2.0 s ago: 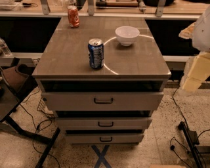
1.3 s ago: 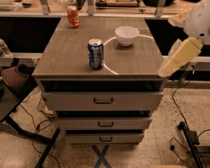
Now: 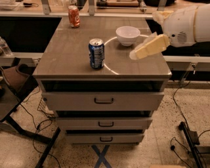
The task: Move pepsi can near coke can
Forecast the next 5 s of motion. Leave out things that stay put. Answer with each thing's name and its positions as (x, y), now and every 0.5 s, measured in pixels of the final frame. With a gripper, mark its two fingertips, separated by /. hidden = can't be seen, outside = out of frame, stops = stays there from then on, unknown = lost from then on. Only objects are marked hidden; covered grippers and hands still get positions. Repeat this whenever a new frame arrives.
blue pepsi can: (96, 54) (96, 54) (96, 54) (96, 54) (96, 53) (95, 53) (94, 52) (89, 37) (86, 22) (85, 12) (86, 11)
robot gripper: (132, 56)/(154, 15) (114, 53)/(137, 19) (101, 54)/(124, 26) (91, 59)/(113, 34) (86, 56)/(103, 38) (84, 52)/(95, 41) (84, 52)/(93, 41) (78, 35)/(88, 25) (74, 20)/(84, 10) (72, 9)/(83, 1) (74, 7)/(84, 0)

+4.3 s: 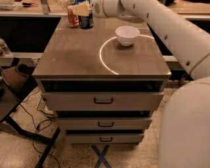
blue pepsi can: (85, 13) (85, 12) (86, 10) (87, 8) (88, 6) (90, 5) (91, 4) (91, 5) (92, 6) (91, 9) (91, 12)
robot gripper: (72, 9)/(83, 1) (73, 8)/(84, 0) (75, 6)/(85, 0) (77, 3)/(86, 0) (79, 2)/(88, 0) (80, 1)/(89, 0) (82, 0)/(91, 0) (82, 1)/(91, 0) (83, 2)/(91, 0) (81, 5)/(90, 1) (81, 9)/(90, 3)

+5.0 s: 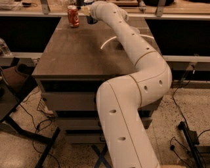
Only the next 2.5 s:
blue pepsi can: (91, 12) (90, 16) (89, 19) stops
robot gripper: (81, 9)/(90, 3) (81, 12)/(90, 7) (80, 16)/(89, 10) stops

